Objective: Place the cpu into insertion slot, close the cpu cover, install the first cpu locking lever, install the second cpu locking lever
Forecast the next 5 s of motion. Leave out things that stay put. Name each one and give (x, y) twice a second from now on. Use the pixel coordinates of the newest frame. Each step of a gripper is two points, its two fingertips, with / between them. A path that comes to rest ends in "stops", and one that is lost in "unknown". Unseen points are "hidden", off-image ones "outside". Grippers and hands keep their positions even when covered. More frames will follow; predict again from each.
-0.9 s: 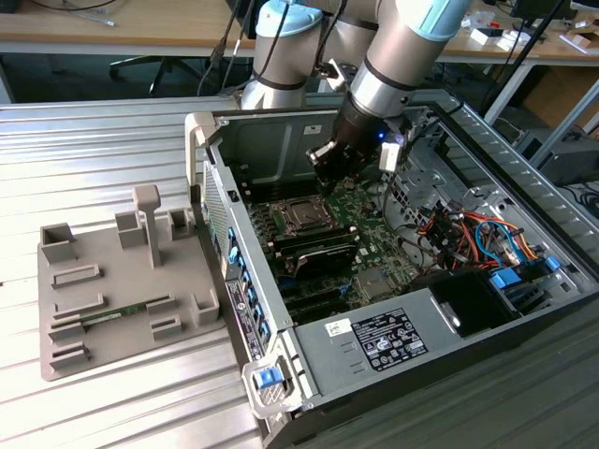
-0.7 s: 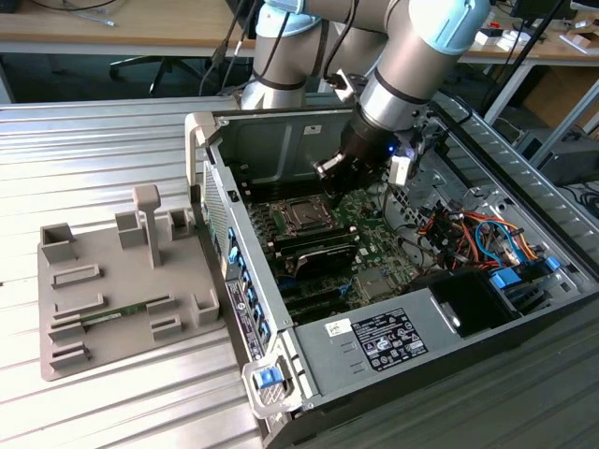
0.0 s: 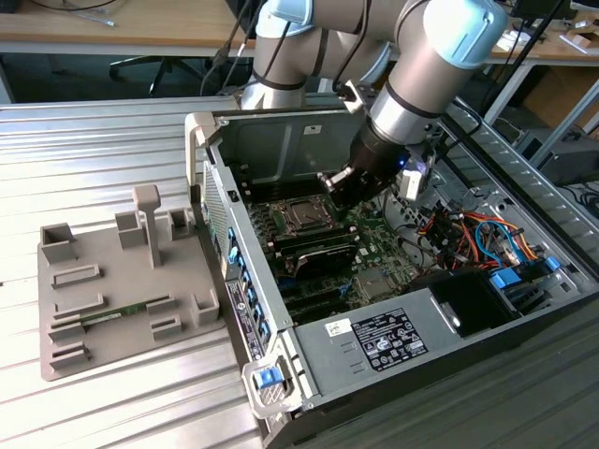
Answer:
metal CPU locking lever: (334, 219) (334, 219) (333, 219) (330, 220) (328, 221) (325, 222) (319, 225) (314, 228) stops
gripper: (338, 215)/(337, 215) (340, 220)/(340, 220) (337, 225)/(337, 225) (334, 223)/(333, 223) (330, 225)/(330, 225) (323, 228)/(322, 228) (310, 230)/(310, 230) (300, 232)/(300, 232) (297, 233)/(297, 233) (294, 231)/(294, 231) (291, 232)/(290, 232)

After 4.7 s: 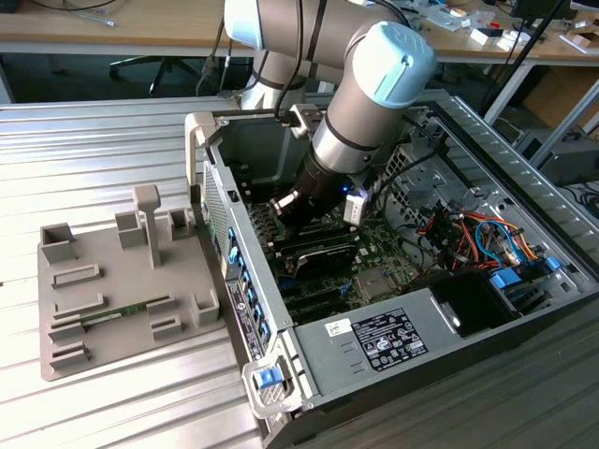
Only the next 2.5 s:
gripper: (292, 231)/(292, 232) (290, 233)/(290, 233) (289, 235)/(289, 235) (291, 236)/(291, 236) (295, 233)/(295, 233) (309, 229)/(308, 229)

